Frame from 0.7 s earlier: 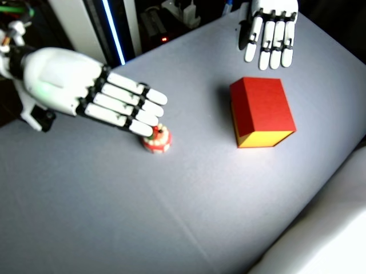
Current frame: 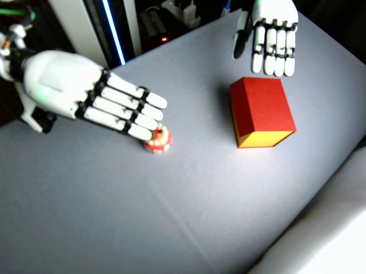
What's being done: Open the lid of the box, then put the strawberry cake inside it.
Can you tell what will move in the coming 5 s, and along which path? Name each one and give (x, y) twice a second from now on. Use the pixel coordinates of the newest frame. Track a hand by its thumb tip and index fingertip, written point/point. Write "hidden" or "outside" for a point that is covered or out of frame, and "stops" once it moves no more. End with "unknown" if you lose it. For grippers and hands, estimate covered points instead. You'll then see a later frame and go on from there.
red and yellow lidded box: (262, 112) (262, 112) (262, 113) (262, 114) (261, 116) (261, 116) (261, 117) (261, 119) (267, 118) (272, 118) (285, 113)
left robot hand: (114, 96)/(166, 105) (114, 97)/(165, 106) (114, 98)/(165, 107) (114, 99)/(165, 108) (114, 99)/(165, 108) (114, 99)/(166, 108) (114, 100)/(165, 109) (114, 100)/(165, 110) (114, 101)/(164, 111) stops
right robot hand: (236, 57)/(256, 71) (237, 72)/(253, 88) (239, 79)/(257, 96) (243, 73)/(273, 91) (251, 68)/(291, 80) (242, 77)/(274, 88) (236, 85)/(266, 100) (234, 91)/(269, 110) (250, 80)/(295, 97) (266, 69)/(320, 84) (291, 66)/(349, 73)

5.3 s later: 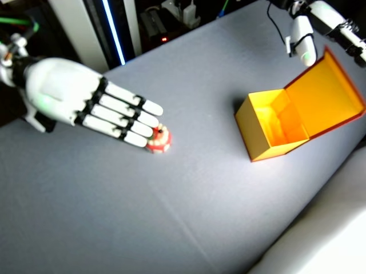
red and yellow lidded box: (296, 109) (271, 124) stops
small strawberry cake: (157, 139) (157, 139) (157, 139) hidden hidden hidden (235, 122) (254, 117) (269, 116) (269, 131) (271, 136)
left robot hand: (112, 102)/(162, 112) (112, 102)/(162, 112) (128, 115)/(173, 127) (146, 124)/(185, 139) (152, 129)/(173, 139) (189, 108)/(210, 113) (234, 107)/(259, 111) (254, 104)/(275, 109) (270, 100)/(294, 102) (274, 92)/(319, 78) (229, 74)/(274, 63)
right robot hand: (309, 64)/(364, 64) (301, 60)/(355, 60) (266, 47)/(290, 61) (232, 43)/(240, 67) (226, 43)/(230, 68) (223, 40)/(228, 66) (220, 43)/(223, 64) (219, 51)/(226, 75) (218, 57)/(228, 83) (219, 57)/(229, 83) (228, 43)/(237, 67)

